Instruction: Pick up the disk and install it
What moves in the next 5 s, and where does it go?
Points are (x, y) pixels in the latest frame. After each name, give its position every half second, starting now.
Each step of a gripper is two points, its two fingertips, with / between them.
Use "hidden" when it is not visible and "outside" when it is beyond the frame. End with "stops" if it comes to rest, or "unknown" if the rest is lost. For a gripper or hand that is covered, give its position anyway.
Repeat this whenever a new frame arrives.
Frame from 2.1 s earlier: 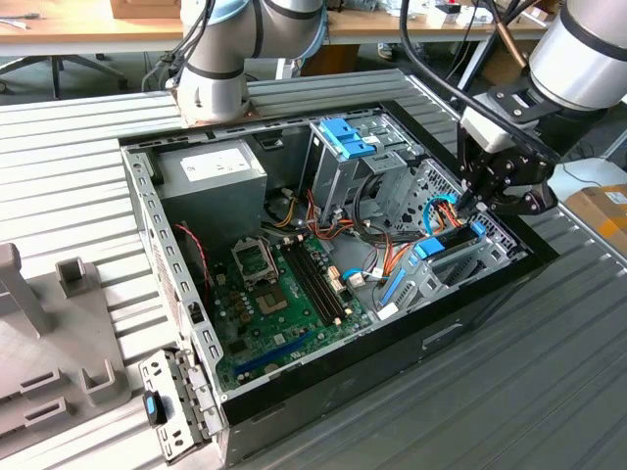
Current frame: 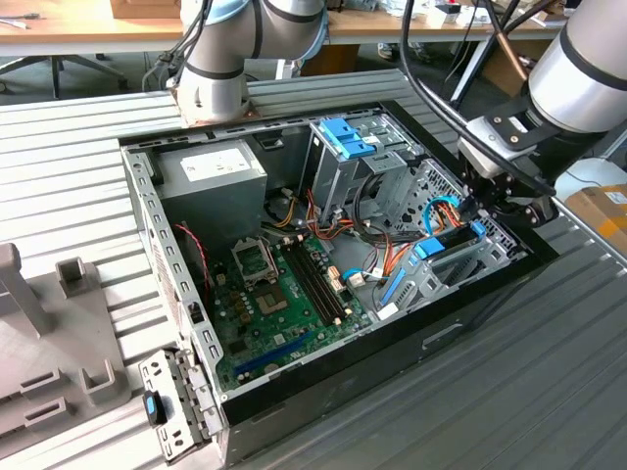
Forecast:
gripper: (469, 211)/(472, 215) (467, 212)/(470, 216) (466, 212)/(470, 217) (465, 214)/(469, 218) (464, 216)/(467, 221) (461, 220)/(464, 225) (460, 222)/(463, 226) (458, 224)/(461, 228) stops

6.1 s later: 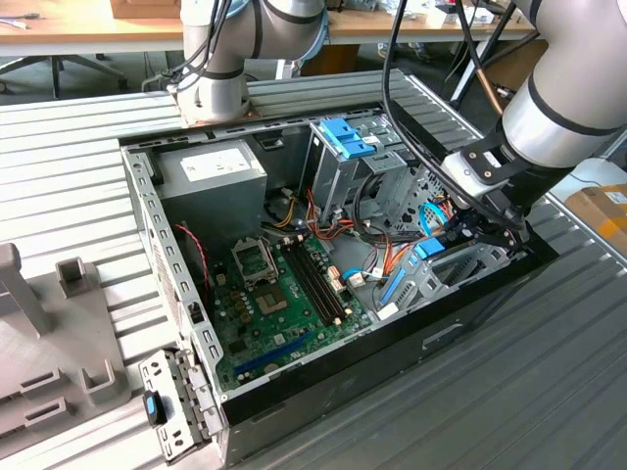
gripper: (455, 229)/(458, 233) (454, 229)/(457, 234) (454, 230)/(457, 234) (454, 230)/(457, 235) (453, 230)/(457, 235) (451, 227)/(459, 238) (449, 223)/(462, 241) (457, 213)/(469, 230) (466, 200)/(479, 218) (472, 190)/(486, 208) (474, 194)/(488, 212)

